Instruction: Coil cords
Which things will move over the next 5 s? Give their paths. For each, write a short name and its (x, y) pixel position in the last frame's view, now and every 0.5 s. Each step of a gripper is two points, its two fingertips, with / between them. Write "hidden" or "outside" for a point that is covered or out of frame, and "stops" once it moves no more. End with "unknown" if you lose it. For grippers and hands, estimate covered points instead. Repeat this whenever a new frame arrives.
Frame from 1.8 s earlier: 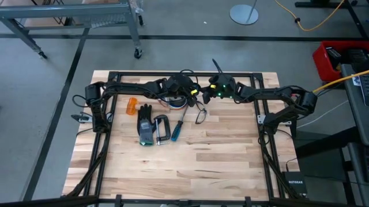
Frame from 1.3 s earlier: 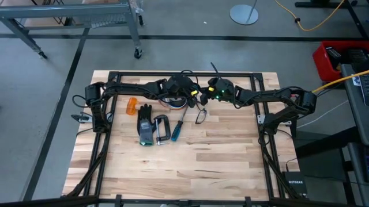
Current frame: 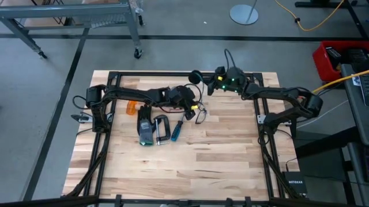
black spool of green wire: (195, 77) (199, 75) (199, 78) (201, 79) (202, 81) (203, 83) (205, 86) (208, 89) (211, 92) (213, 96) (214, 102)
robot's left gripper: (195, 103)/(196, 104) (198, 102)/(200, 107) (206, 103)/(208, 106) (210, 101)/(212, 105) (210, 99)/(212, 103) (208, 103)/(209, 104) (201, 103)/(201, 103) (200, 101)/(200, 101) (196, 109)/(196, 109) (195, 105)/(195, 105) (204, 99)/(204, 99)
robot's right gripper: (201, 79)/(201, 79) (203, 76)/(203, 76) (205, 79)/(205, 79) (206, 78)/(206, 78) (202, 81)/(202, 81) (202, 81)/(202, 81) (212, 89)/(212, 89) (218, 97)/(218, 97) (217, 92)/(217, 92) (219, 96)/(219, 96) (219, 101)/(219, 101)

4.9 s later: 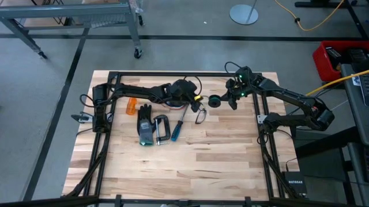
black spool of green wire: (214, 101) (214, 106) (213, 111) (212, 113) (211, 112) (209, 113) (205, 113) (204, 108) (204, 101) stops
robot's left gripper: (202, 99)/(202, 99) (207, 101)/(207, 101) (208, 108)/(208, 108) (207, 110)/(207, 110) (207, 110)/(207, 110) (207, 109)/(207, 109) (206, 109)/(206, 109) (198, 105)/(198, 105) (197, 105)/(197, 105) (197, 105)/(197, 107) (193, 99)/(195, 103)
robot's right gripper: (220, 100)/(220, 100) (218, 104)/(218, 104) (216, 111)/(216, 111) (216, 110)/(216, 110) (214, 109)/(214, 109) (214, 108)/(213, 107) (213, 107)/(212, 105) (218, 103)/(218, 100) (221, 98)/(222, 95) (220, 93)/(221, 90) (217, 96)/(218, 94)

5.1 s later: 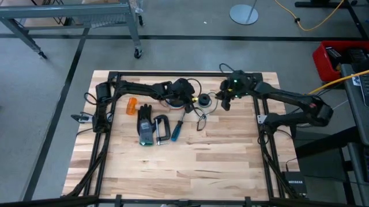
black spool of green wire: (204, 101) (204, 101) (204, 100) (204, 100) (203, 100) (202, 100) (202, 100) (202, 100) (201, 98) (200, 94) (199, 91)
robot's left gripper: (194, 98)/(195, 101) (196, 96)/(197, 97) (198, 97)/(198, 99) (198, 98)/(199, 100) (198, 99)/(199, 101) (198, 100)/(198, 102) (197, 100)/(198, 102) (197, 100)/(198, 103) (198, 103)/(198, 105) (197, 103)/(197, 105) (196, 106)/(197, 108)
robot's right gripper: (215, 98)/(216, 96) (212, 99)/(213, 98) (210, 96)/(211, 96) (210, 98)/(211, 98) (207, 96)/(208, 96) (206, 97)/(207, 97) (209, 93)/(210, 94) (206, 100)/(208, 100) (204, 99)/(206, 99) (202, 101)/(202, 101) (201, 95)/(201, 95)

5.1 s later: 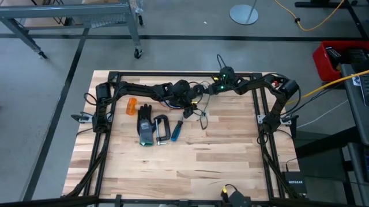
black spool of green wire: (198, 90) (198, 76) (198, 68) (198, 67) (199, 68) (199, 68) (204, 65) (209, 60) (210, 64) (213, 71) (213, 76)
black-framed safety glasses: (202, 118) (202, 115) (201, 111) stops
robot's left gripper: (196, 106)/(197, 109) (196, 105)/(197, 107) (197, 90)/(199, 93) (197, 79)/(200, 82) (201, 82)/(204, 86) (203, 85)/(203, 86) (206, 91)/(206, 91) (200, 97)/(200, 97) (200, 91)/(202, 93) (204, 88)/(207, 93) (199, 82)/(201, 88)
robot's right gripper: (202, 92)/(202, 92) (202, 79)/(202, 79) (201, 72)/(201, 72) (202, 71)/(202, 71) (202, 72)/(202, 72) (203, 73)/(203, 73) (209, 67)/(209, 67) (214, 62)/(214, 62) (214, 67)/(214, 67) (219, 76)/(219, 76) (218, 78)/(218, 78)

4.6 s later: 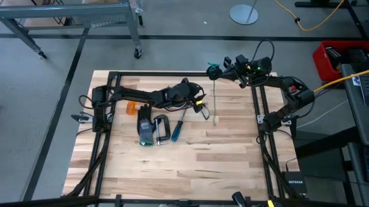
black spool of green wire: (214, 72) (212, 76) (210, 82) (208, 87) (208, 86) (207, 84) (205, 83) stops
robot's left gripper: (203, 88)/(206, 94) (198, 78)/(200, 85) (199, 76)/(201, 81) (203, 77)/(204, 81) (204, 80)/(205, 82) (202, 84)/(202, 84) (203, 87)/(203, 87) (202, 89)/(202, 89) (199, 92)/(200, 92) stops
robot's right gripper: (219, 76)/(219, 76) (218, 80)/(218, 80) (215, 88)/(215, 88) (214, 89)/(214, 89) (214, 88)/(214, 88) (214, 86)/(214, 86) (212, 83)/(212, 83) stops

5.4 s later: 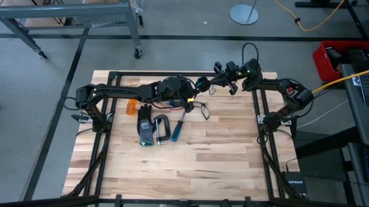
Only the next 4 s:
black spool of green wire: (203, 84) (203, 82) (204, 85) (206, 90) (205, 89) (205, 88) (203, 90) (199, 90) (183, 84)
robot's left gripper: (199, 93)/(199, 94) (196, 94)/(197, 96) (191, 97)/(192, 101) (195, 94)/(196, 97) (197, 90)/(198, 93) (198, 87)/(199, 90) (198, 87)/(199, 90) (196, 88)/(196, 88) (184, 80)/(184, 80)
robot's right gripper: (210, 81)/(210, 81) (210, 81)/(210, 81) (211, 83)/(211, 83) (213, 88)/(213, 88) (213, 88)/(213, 88) (212, 86)/(212, 86) (209, 91)/(209, 91) (208, 89)/(207, 88) (225, 73)/(224, 71)

